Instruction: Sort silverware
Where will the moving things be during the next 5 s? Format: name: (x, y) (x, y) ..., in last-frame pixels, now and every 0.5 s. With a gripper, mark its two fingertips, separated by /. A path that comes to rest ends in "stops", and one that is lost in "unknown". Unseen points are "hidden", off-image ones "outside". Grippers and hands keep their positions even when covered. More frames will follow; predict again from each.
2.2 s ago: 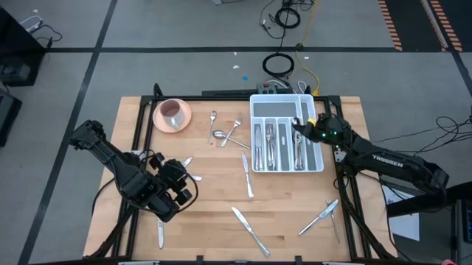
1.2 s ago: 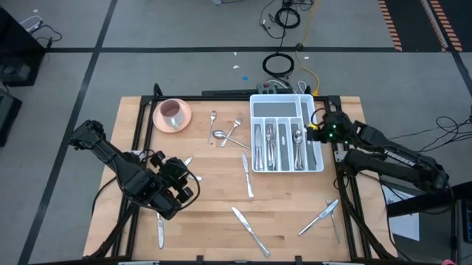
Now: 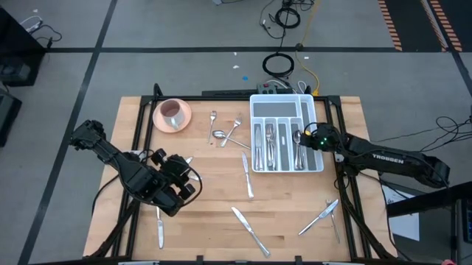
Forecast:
robot's left gripper: (186, 163)/(190, 169) (186, 163)/(190, 169) (188, 153)/(194, 159) (220, 120)/(221, 127) (223, 120)/(223, 126) (221, 126)/(221, 132) (221, 130)/(221, 136) (220, 134)/(220, 140) (222, 135)/(222, 140) (217, 133)/(217, 134) (217, 130)/(217, 130)
robot's right gripper: (300, 139)/(300, 139) (298, 138)/(301, 139) (297, 121)/(301, 120) (304, 111)/(309, 108) (305, 116)/(309, 113) stops

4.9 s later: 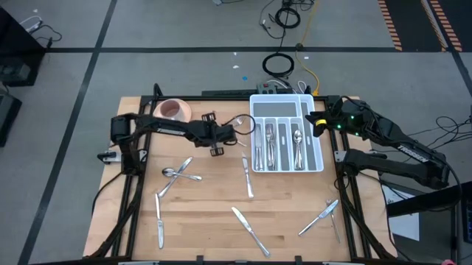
silver spoon: (228, 136) (228, 136) (228, 136) (228, 136) (228, 136) (228, 136) (223, 134) (226, 131) (231, 127) (231, 124) (232, 123)
robot's left gripper: (217, 132)/(217, 132) (216, 134)/(218, 137) (206, 126)/(209, 129) (189, 128)/(191, 131) (180, 130)/(182, 134) (180, 130)/(182, 134) (180, 129)/(182, 133) (188, 114)/(190, 119) (205, 110)/(207, 119) (209, 113)/(211, 123) (213, 108)/(215, 118)
robot's right gripper: (305, 116)/(309, 113) (292, 119)/(297, 115) (246, 128)/(251, 120) (219, 125)/(224, 116) (217, 133)/(222, 125) (223, 133)/(225, 129) (219, 133)/(219, 133) (219, 130)/(219, 130) (226, 126)/(226, 126) (230, 122)/(230, 122) (228, 120)/(228, 120)

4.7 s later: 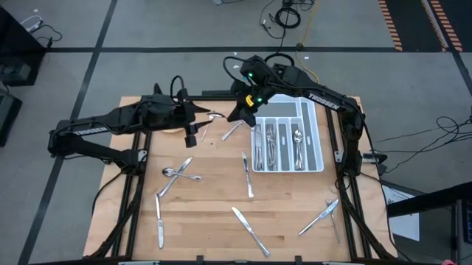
silver spoon: (232, 123) (232, 123) (232, 124) (234, 127) (240, 131) (247, 135) (247, 131) (247, 126) (248, 118) (265, 88) (295, 82)
robot's left gripper: (210, 111)/(212, 121) (214, 109)/(216, 118) (215, 113)/(215, 114) (213, 114)/(213, 114) (220, 119)/(220, 120) (228, 124)/(228, 124) (227, 123)/(228, 123) (227, 119)/(228, 123) (224, 113)/(229, 124) stops
robot's right gripper: (228, 120)/(228, 120) (228, 120)/(228, 120) (228, 120)/(228, 120) (231, 117)/(231, 113) (230, 115)/(230, 106) (231, 123)/(231, 115) (230, 123)/(230, 119) (230, 121)/(230, 121) (233, 112)/(233, 112) (252, 72)/(252, 72) (289, 55)/(289, 55)

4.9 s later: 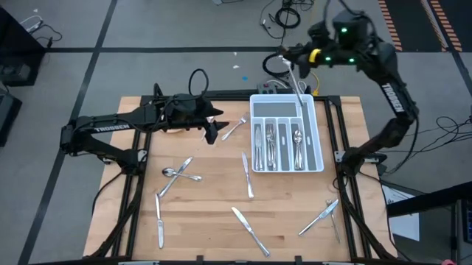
silver spoon: (298, 148) (298, 148) (298, 148) (298, 148) (298, 148) (298, 148) (298, 148) (308, 150) stops
silver spoon: (293, 79) (303, 92) (302, 105) (299, 120) (298, 129) (298, 134) (299, 140) (306, 142) (309, 146) stops
white cutlery tray: (285, 133) (285, 133) (285, 133) (285, 133) (285, 133) (285, 133) (285, 133) (293, 138) stops
robot's right gripper: (283, 56)/(283, 56) (303, 69)/(303, 69) (300, 91)/(300, 91) (295, 104)/(295, 104) (295, 115)/(295, 115) (296, 127)/(297, 127) (298, 128)/(298, 128) (301, 124)/(301, 124) (306, 132)/(306, 132) (307, 135)/(307, 135) (306, 139)/(306, 139)

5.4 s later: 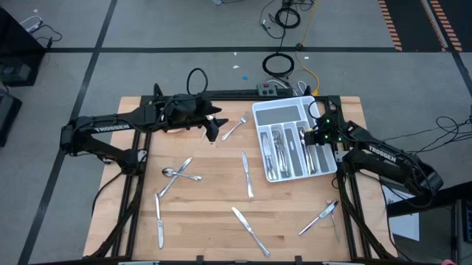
robot's left gripper: (222, 110)/(228, 120) (227, 113)/(234, 122) (252, 116)/(252, 116) (257, 152)/(257, 153) (266, 181)/(266, 181) (273, 193)/(273, 193) (273, 180)/(273, 180) (273, 170)/(273, 170) (266, 146)/(266, 146) (206, 120)/(206, 120) (184, 137)/(185, 138)
robot's right gripper: (304, 139)/(307, 138) (304, 119)/(306, 118) (308, 109)/(308, 109) (308, 118)/(308, 118) (308, 118)/(308, 118) (308, 121)/(308, 121) (307, 122)/(307, 122) (307, 122)/(307, 122) (302, 129)/(302, 129) (270, 136)/(270, 136) (241, 153)/(241, 153)

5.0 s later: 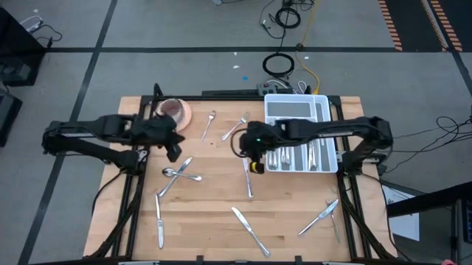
silver spoon: (181, 174) (181, 174) (181, 174) (181, 174) (181, 174) (181, 174) (184, 171) (188, 172) stops
silver table knife: (176, 177) (176, 177) (176, 177) (176, 177) (176, 177) (176, 177) (180, 178) (183, 179) stops
robot's left gripper: (184, 137)/(185, 138) (171, 149)/(175, 154) (176, 165)/(177, 170) (171, 165)/(178, 171) (174, 169)/(181, 175) (181, 171)/(186, 179) (186, 173)/(187, 178) (197, 174)/(197, 174) (203, 165)/(203, 165) (186, 137)/(187, 139) (172, 127)/(172, 128)
robot's right gripper: (241, 153)/(241, 153) (251, 149)/(251, 149) (252, 146)/(252, 146) (255, 146)/(255, 146) (256, 147)/(256, 147) (256, 147)/(256, 147) (256, 147)/(256, 147) (256, 147)/(256, 147) (250, 149)/(250, 148) (213, 156)/(214, 149) (189, 165)/(190, 158)

